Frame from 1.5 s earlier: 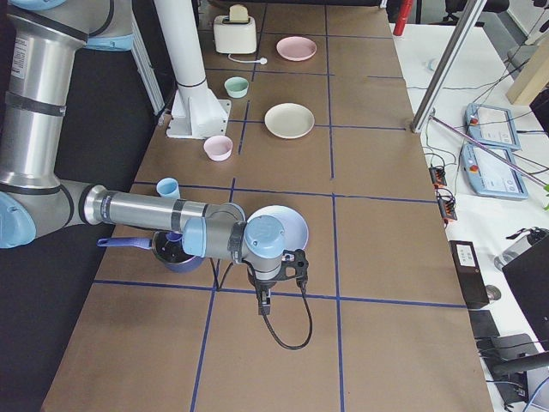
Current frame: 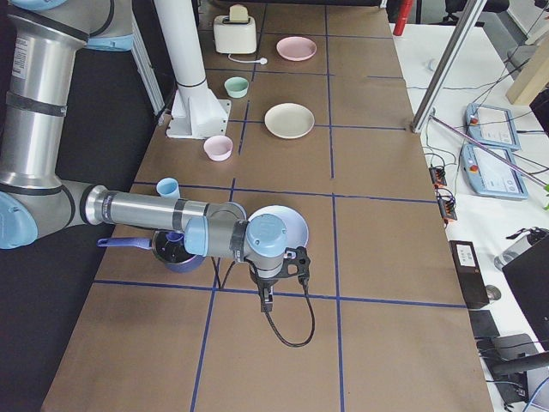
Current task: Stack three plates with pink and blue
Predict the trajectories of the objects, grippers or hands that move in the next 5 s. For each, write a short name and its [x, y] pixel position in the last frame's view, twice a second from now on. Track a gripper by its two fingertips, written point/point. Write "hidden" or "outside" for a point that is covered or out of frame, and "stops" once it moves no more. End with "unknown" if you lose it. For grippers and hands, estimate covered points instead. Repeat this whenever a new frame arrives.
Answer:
pink plate: [296, 48] [296, 48] [296, 48] [296, 48] [296, 50] [296, 52] [295, 61] [292, 81] [291, 96] [290, 106] [290, 116]
right gripper: outside outside outside [297, 40]/[297, 37] [296, 41]/[296, 38] [296, 41]/[296, 38] [295, 49]/[295, 46] [291, 67]/[291, 65] [289, 82]/[289, 79] [289, 92]/[289, 89] [288, 101]/[288, 98]

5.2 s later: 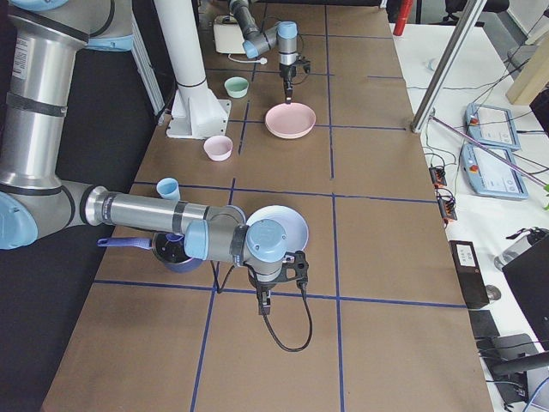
blue plate: [277, 233] [277, 233] [277, 233] [277, 233] [277, 233] [277, 232] [276, 229] [275, 227] [287, 199] [304, 160] [299, 146]
left gripper: [264, 315]/[264, 310] [269, 312]/[269, 307] [273, 305]/[273, 300] [277, 297]/[277, 292] [274, 290]/[274, 284] [270, 283]/[271, 276] [270, 276]/[271, 270] [269, 268]/[270, 263] [280, 237]/[281, 232] [295, 196]/[295, 192] [292, 178]/[292, 174]
right gripper: [288, 105]/[288, 101] [295, 77]/[296, 75] outside outside outside outside outside outside outside outside outside

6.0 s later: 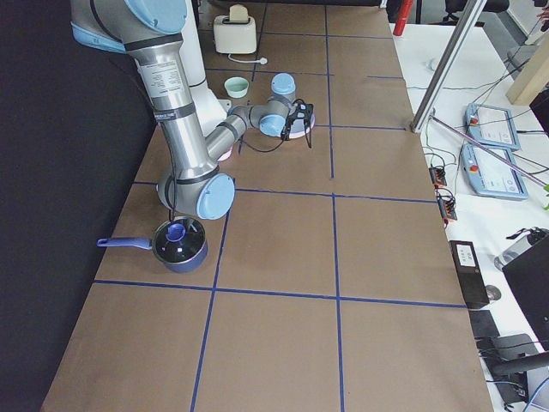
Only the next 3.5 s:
left gripper: [286, 141]/[286, 137] [313, 166]/[315, 164] [313, 207]/[316, 204] [296, 256]/[298, 253] [284, 289]/[286, 284] stops

